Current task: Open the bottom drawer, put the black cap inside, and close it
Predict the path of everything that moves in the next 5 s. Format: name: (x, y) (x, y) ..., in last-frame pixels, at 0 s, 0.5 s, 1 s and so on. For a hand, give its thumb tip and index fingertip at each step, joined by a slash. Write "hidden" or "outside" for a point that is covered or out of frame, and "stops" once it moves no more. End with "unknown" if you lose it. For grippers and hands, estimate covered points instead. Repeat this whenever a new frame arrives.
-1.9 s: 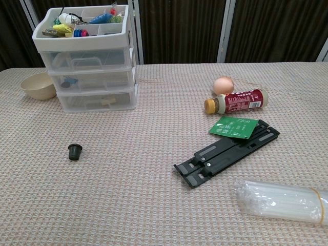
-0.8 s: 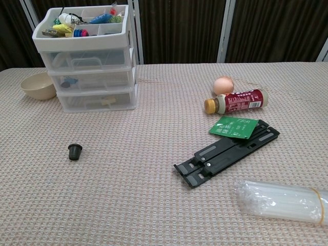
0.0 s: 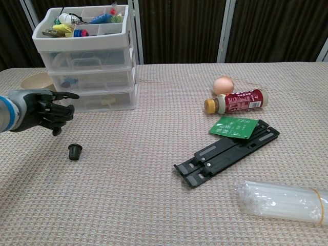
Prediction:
left robot hand: (55, 134)/(78, 97) (84, 138)/(98, 105) (92, 138)/(104, 106) (95, 136)/(107, 106) (97, 138)/(108, 108) (94, 137)/(105, 108) (98, 138)/(112, 110) (97, 142)/(118, 116) (87, 137)/(118, 106) (56, 114)/(100, 88) (46, 118)/(89, 95)

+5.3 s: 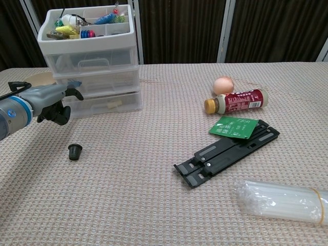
clear plastic drawer: (103, 101) (103, 102) (102, 109) (101, 114) (100, 117) stops
left robot hand: (39, 121)/(82, 99) (37, 122)/(79, 101) (35, 125)/(74, 113) (45, 130)/(73, 113) (61, 135)/(75, 101) (57, 142)/(78, 108) (42, 159)/(60, 133) (51, 160)/(67, 140) (60, 162)/(79, 139) (63, 162)/(81, 141) (69, 159)/(83, 145)

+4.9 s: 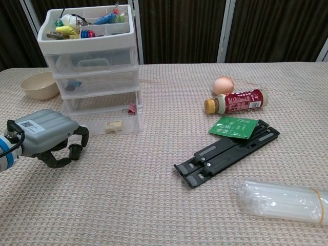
black cap: (75, 152) (77, 146) (84, 126) (90, 107) (98, 116) (107, 117) (103, 118) (101, 118) (101, 118) (106, 116) (104, 111)
left robot hand: (70, 160)/(84, 146) (71, 154)/(85, 141) (78, 133)/(92, 120) (79, 112)/(95, 96) (71, 116)/(94, 94) (62, 130)/(88, 102) (61, 142)/(84, 122) (70, 138)/(93, 119) (77, 138)/(99, 119) (76, 143)/(100, 124) (72, 138)/(94, 115)

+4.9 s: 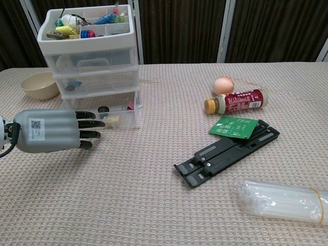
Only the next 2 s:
black cap: (104, 113) (104, 106) (106, 99) (107, 95) (107, 95)
clear plastic drawer: (100, 113) (101, 106) (101, 101) (100, 98) (100, 98)
left robot hand: (73, 138)/(95, 116) (70, 136)/(92, 108) (71, 129)/(88, 101) (70, 125)/(84, 95) (68, 128)/(83, 94)

